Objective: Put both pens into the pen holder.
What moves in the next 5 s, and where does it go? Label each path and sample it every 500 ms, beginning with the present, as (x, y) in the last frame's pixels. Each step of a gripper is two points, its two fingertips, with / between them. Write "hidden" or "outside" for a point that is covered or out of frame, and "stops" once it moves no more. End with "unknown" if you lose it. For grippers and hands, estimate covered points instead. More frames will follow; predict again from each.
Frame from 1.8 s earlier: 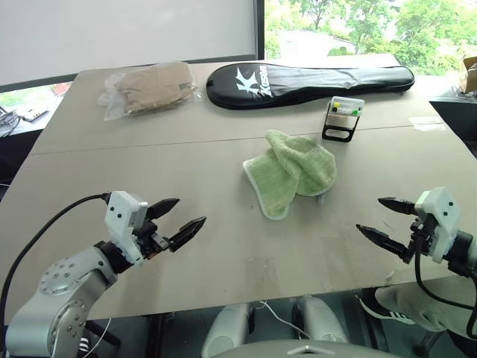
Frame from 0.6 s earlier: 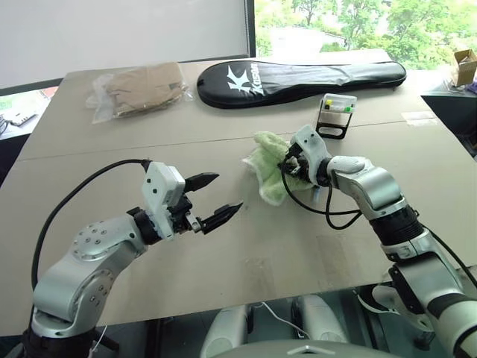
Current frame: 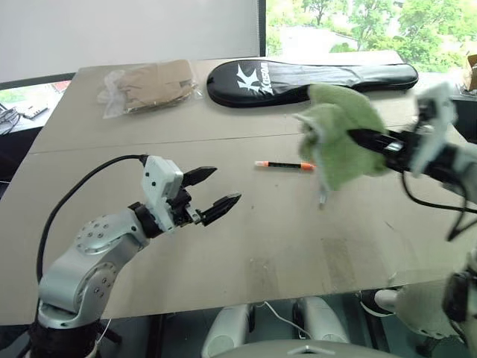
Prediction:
green cloth: (344, 136) (392, 195) (401, 199) (395, 196) (389, 193) (382, 191) (382, 191) (382, 191) (379, 189) stops
blue-capped pen: (326, 179) (317, 175) (325, 178) (320, 176) (315, 175) (315, 175) (319, 175) (317, 176) (316, 174) (320, 129) (325, 75)
orange-capped pen: (285, 165) (275, 164) (283, 165) (278, 164) (273, 164) (269, 164) (268, 164) stops
left gripper: (217, 169)/(241, 195) (227, 166)/(250, 193) (224, 172)/(245, 198) (228, 173)/(248, 203) (232, 174)/(251, 206) (234, 175)/(254, 207) (232, 184)/(252, 215) (229, 186)/(247, 218) (226, 191)/(244, 222) (227, 185)/(247, 215) (230, 175)/(250, 205)
right gripper: (347, 133)/(350, 131) (385, 185)/(399, 177) (314, 160)/(341, 151) (314, 161)/(329, 153) (313, 159)/(320, 153) (307, 151)/(315, 154) (309, 151)/(317, 165) (311, 169)/(319, 169) (305, 167)/(312, 165) (311, 120)/(318, 119) (321, 64)/(327, 62)

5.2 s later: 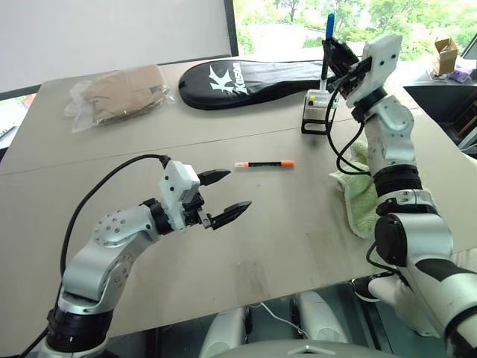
blue-capped pen: (326, 53) (324, 57) (322, 60) (319, 63) (293, 71) (271, 101) (261, 121) (290, 109) (323, 91) (348, 76) (335, 94)
left gripper: (231, 172)/(252, 201) (228, 160)/(252, 188) (224, 151)/(251, 177) (221, 142)/(249, 166) (237, 139)/(258, 156) (249, 138)/(261, 146) (251, 144)/(260, 148) (246, 138)/(258, 148) (240, 127)/(257, 143) (244, 126)/(263, 144) (246, 129)/(265, 147)
right gripper: (324, 41)/(331, 39) (322, 44)/(329, 42) (320, 47)/(328, 45) (317, 49)/(326, 47) (293, 58)/(300, 55) (271, 89)/(276, 85) (260, 109)/(266, 106) (289, 101)/(295, 97) (323, 87)/(329, 83) (348, 72)/(359, 65) (335, 88)/(357, 74)

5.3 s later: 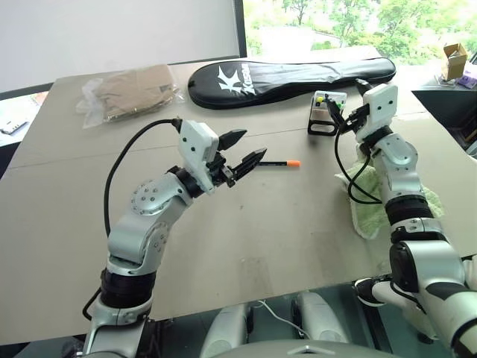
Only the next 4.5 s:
orange-capped pen: (271, 163) (278, 163) (285, 163) (302, 161) (321, 158) (353, 119) (366, 89) (349, 101) (342, 107) (347, 108)
left gripper: (247, 131)/(267, 148) (257, 150)/(265, 169) (266, 163)/(269, 171) (271, 161)/(276, 172) (274, 155)/(282, 173) (268, 142)/(281, 161) (262, 131)/(279, 147) (265, 132)/(282, 149) (231, 154)/(256, 169) (196, 177)/(224, 190)
right gripper: (326, 98)/(356, 80) (321, 165)/(346, 141) (320, 190)/(344, 170) (321, 177)/(339, 163) (323, 158)/(333, 151) (348, 107)/(354, 104) (363, 77)/(371, 72) (343, 87)/(365, 79) (330, 144)/(357, 124) (335, 207)/(358, 181)

